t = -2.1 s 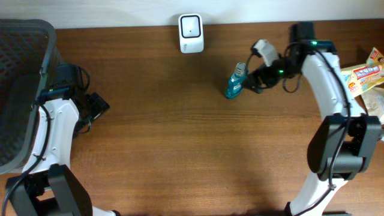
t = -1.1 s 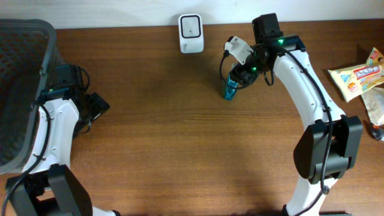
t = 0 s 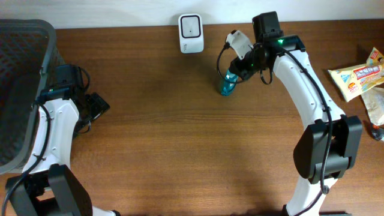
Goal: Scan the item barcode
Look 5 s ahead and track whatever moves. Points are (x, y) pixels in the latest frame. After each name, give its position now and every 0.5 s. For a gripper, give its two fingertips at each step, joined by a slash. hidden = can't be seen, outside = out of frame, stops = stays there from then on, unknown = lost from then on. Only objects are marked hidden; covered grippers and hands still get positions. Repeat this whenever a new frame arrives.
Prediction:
blue mouthwash bottle: (230, 79) (227, 76) (221, 77) stops
robot's right gripper: (231, 69)/(237, 64) (231, 64)/(238, 64) (220, 66)/(228, 66) (214, 64)/(232, 64) (221, 64)/(252, 64) (231, 105)/(262, 103) (218, 98)/(244, 96) (211, 95)/(236, 87) (210, 88)/(235, 79) (210, 85)/(235, 77) (209, 78)/(235, 71)

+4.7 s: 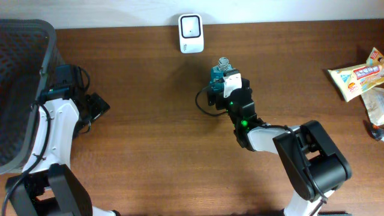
robot's right gripper: (210, 84)/(235, 77) (209, 75)/(234, 69) (212, 74)/(237, 69) (212, 72)/(236, 68) (212, 67)/(233, 64) (214, 66)/(231, 63) (211, 65)/(234, 61) (213, 62)/(232, 58) (216, 58)/(229, 56) (219, 58)/(226, 56) (220, 59)/(226, 58)

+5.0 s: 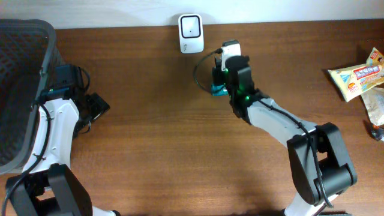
blue mouthwash bottle: (222, 79) (213, 59) (205, 42) (199, 38) (195, 33) (194, 26) (215, 26) (294, 48) (358, 82) (363, 97) (358, 98)
yellow snack bag: (361, 76) (361, 76) (361, 76) (361, 76) (361, 76) (361, 76) (361, 76) (361, 76) (361, 76) (358, 72) (356, 70)
robot's right gripper: (220, 59)/(226, 58) (216, 35)/(222, 34) (205, 11)/(211, 10) (198, 17)/(203, 16) (196, 6)/(202, 6) outside (207, 1)/(213, 2) (318, 17)/(324, 19) outside outside outside

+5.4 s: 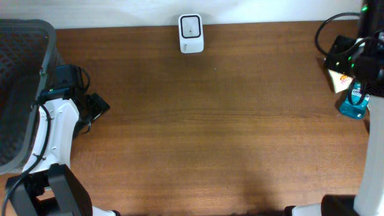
robot's right gripper: (332, 56)/(364, 66) (310, 106)/(353, 118) (290, 126)/(328, 135) (280, 127)/(314, 134) (264, 129)/(294, 129) (266, 130)/(295, 128) (266, 129)/(297, 126) (264, 132)/(295, 129) stops

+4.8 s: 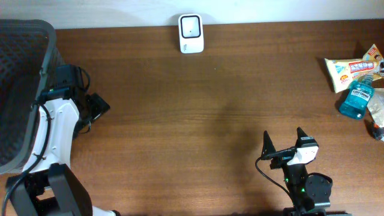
robot's left gripper: (77, 131)/(100, 111) (77, 132)/(100, 111) (101, 95)/(130, 81) (108, 116)/(140, 111) (104, 136)/(136, 134) (97, 138)/(129, 135) (97, 136)/(130, 135) (98, 136)/(131, 136) (95, 138)/(127, 134) (98, 137)/(130, 136) (98, 137)/(131, 136)

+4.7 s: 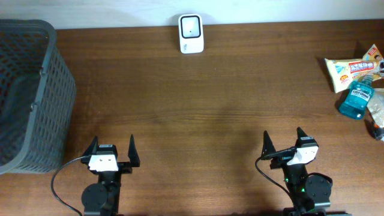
robot's right gripper: (264, 132)/(295, 129) (264, 132)/(295, 129) (264, 132)/(295, 129) (264, 132)/(295, 129) (268, 132)/(300, 129) (271, 131)/(303, 129) stops

